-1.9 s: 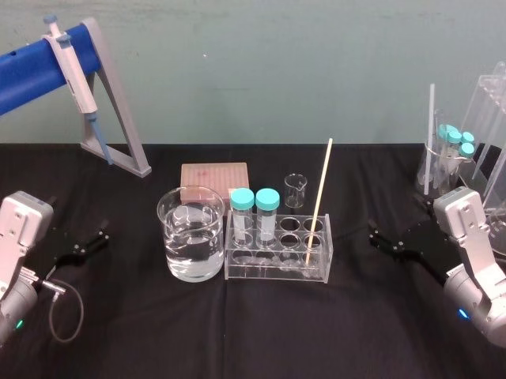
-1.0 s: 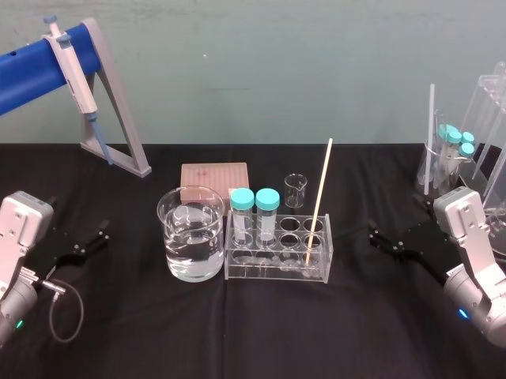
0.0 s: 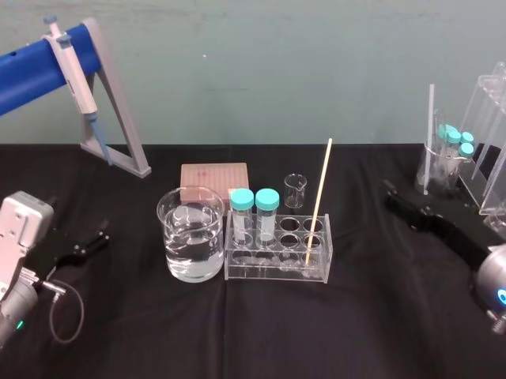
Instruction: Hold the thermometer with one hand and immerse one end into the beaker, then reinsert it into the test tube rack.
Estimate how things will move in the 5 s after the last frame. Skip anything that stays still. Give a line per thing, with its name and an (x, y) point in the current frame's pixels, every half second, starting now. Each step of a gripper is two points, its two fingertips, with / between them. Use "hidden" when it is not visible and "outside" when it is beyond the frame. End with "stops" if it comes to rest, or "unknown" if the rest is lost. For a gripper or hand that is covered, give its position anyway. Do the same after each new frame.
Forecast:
thin wooden stick (thermometer): (319, 201) (319, 201) (319, 201) (319, 201) (319, 201) (317, 201) (314, 200) (316, 195) (325, 179) (312, 138) (288, 105)
robot's right gripper: (380, 180)/(424, 180) (335, 172)/(368, 187) (308, 170)/(343, 183) (296, 165)/(333, 177) (298, 167)/(333, 177) (305, 165)/(324, 171) (315, 167)/(318, 168) (320, 163)/(322, 164) (329, 149)/(331, 149) (331, 108)/(334, 108) (277, 64)/(280, 63)

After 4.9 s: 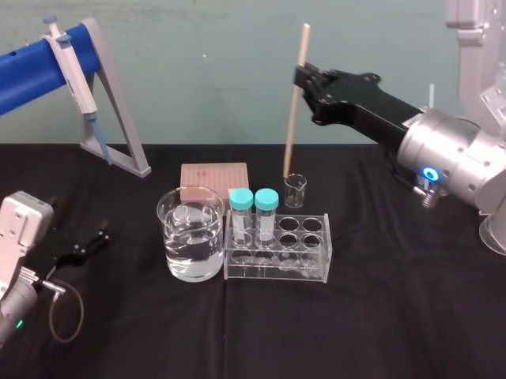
thin wooden stick (thermometer): (296, 100) (255, 125) (215, 150) (184, 171) (190, 175) stops
robot's right gripper: (291, 68)/(294, 66) (205, 77)/(208, 75) (177, 123)/(180, 122) (176, 146)/(179, 145) (184, 151)/(187, 149) stops

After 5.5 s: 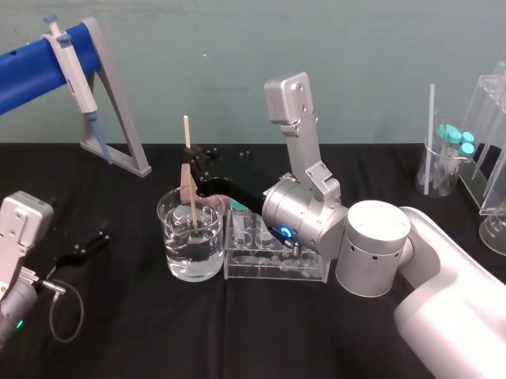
thin wooden stick (thermometer): (191, 175) (191, 175) (191, 175) (191, 175) (191, 175) (198, 149) (236, 98) (299, 92) (341, 127) (334, 151) (326, 153)
robot's right gripper: (184, 151)/(187, 149) (184, 151)/(187, 149) (184, 151)/(187, 149) (184, 151)/(187, 149) (184, 150)/(187, 149) (188, 132)/(191, 130) (227, 58)/(230, 57) (325, 48)/(328, 47) (341, 105)/(344, 104) (339, 124)/(341, 123) (322, 128)/(325, 127)

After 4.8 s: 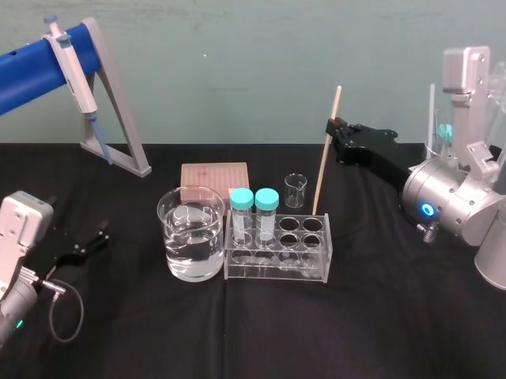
thin wooden stick (thermometer): (327, 150) (324, 158) (321, 165) (319, 174) (317, 182) (319, 189) (320, 195) (322, 199) (319, 200) (315, 201) (312, 201)
robot's right gripper: (327, 122)/(330, 122) (321, 133)/(324, 132) (320, 139)/(323, 138) (317, 150)/(320, 149) (317, 157)/(320, 156) (319, 166)/(321, 164) (320, 170)/(322, 169) (321, 176)/(324, 175) (312, 175)/(330, 169) (310, 175)/(345, 164) (359, 176)/(405, 173)

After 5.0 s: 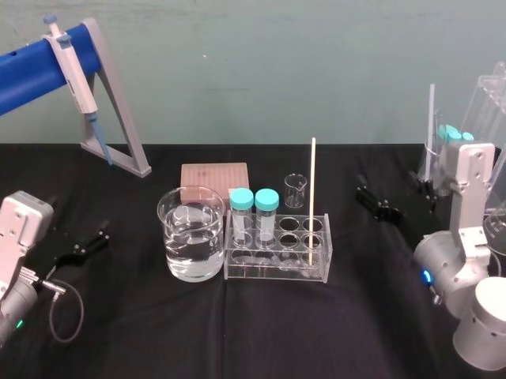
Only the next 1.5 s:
robot's right gripper: (359, 176)/(405, 173) (355, 200)/(400, 198) (355, 198)/(399, 195) unknown

